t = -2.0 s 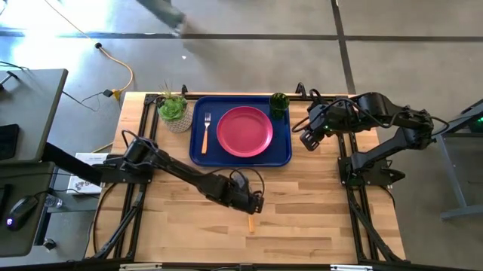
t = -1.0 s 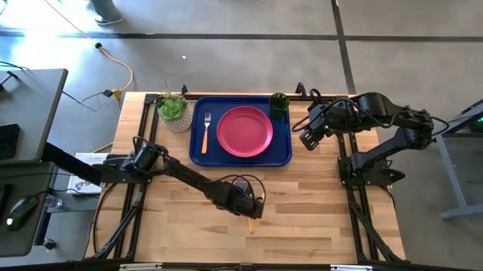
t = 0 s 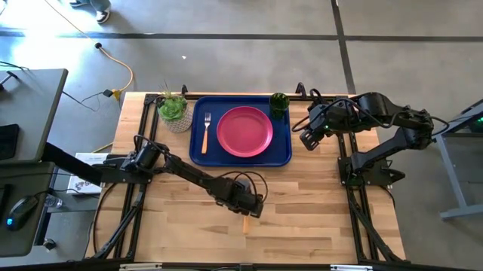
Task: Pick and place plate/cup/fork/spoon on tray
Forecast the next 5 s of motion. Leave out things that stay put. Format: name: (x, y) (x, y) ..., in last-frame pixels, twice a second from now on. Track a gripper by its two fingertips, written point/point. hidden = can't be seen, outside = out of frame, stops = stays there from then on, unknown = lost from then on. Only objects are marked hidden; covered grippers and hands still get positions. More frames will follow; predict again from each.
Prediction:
spoon with wooden handle: (246, 208) (245, 207) (244, 207) (244, 207) (242, 206) (242, 206) (240, 204) (234, 190) (228, 164) (220, 138) (214, 132)
robot's left gripper: (241, 209)/(244, 210) (238, 206)/(241, 207) (239, 207)/(242, 208) (239, 207)/(243, 208) (236, 204)/(238, 205) (239, 205)/(240, 206) (240, 205)/(241, 206) (234, 190)/(235, 191) (228, 165)/(229, 166) (219, 133)/(220, 134) (207, 128)/(209, 128)

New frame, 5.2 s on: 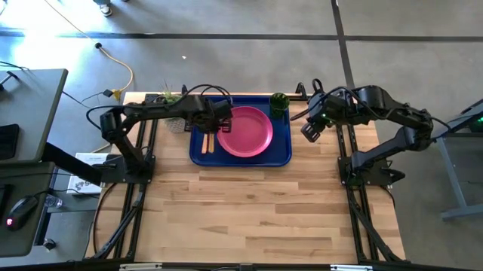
robot's left gripper: (210, 130)/(212, 130) (208, 133)/(210, 133) (208, 134)/(210, 134) (209, 131)/(210, 131) (211, 133)/(213, 133) (212, 136)/(214, 136) (212, 136)/(216, 136) (212, 136)/(216, 136) (211, 135)/(216, 135) (213, 128)/(217, 128) (218, 125)/(221, 126)

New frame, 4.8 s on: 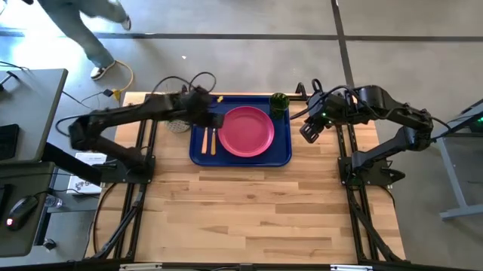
robot's left gripper: (216, 124)/(220, 125) (210, 136)/(211, 140) (194, 159)/(193, 164) (187, 164)/(185, 169) (190, 161)/(189, 166) stops
robot's right gripper: (306, 122)/(311, 116) (298, 124)/(303, 119) (279, 114)/(284, 109) (275, 106)/(279, 102) (276, 105)/(281, 100) (304, 102)/(308, 96) (317, 133)/(318, 126) (310, 154)/(310, 147) (306, 164)/(305, 158) (305, 173)/(303, 166) (304, 171)/(303, 164)

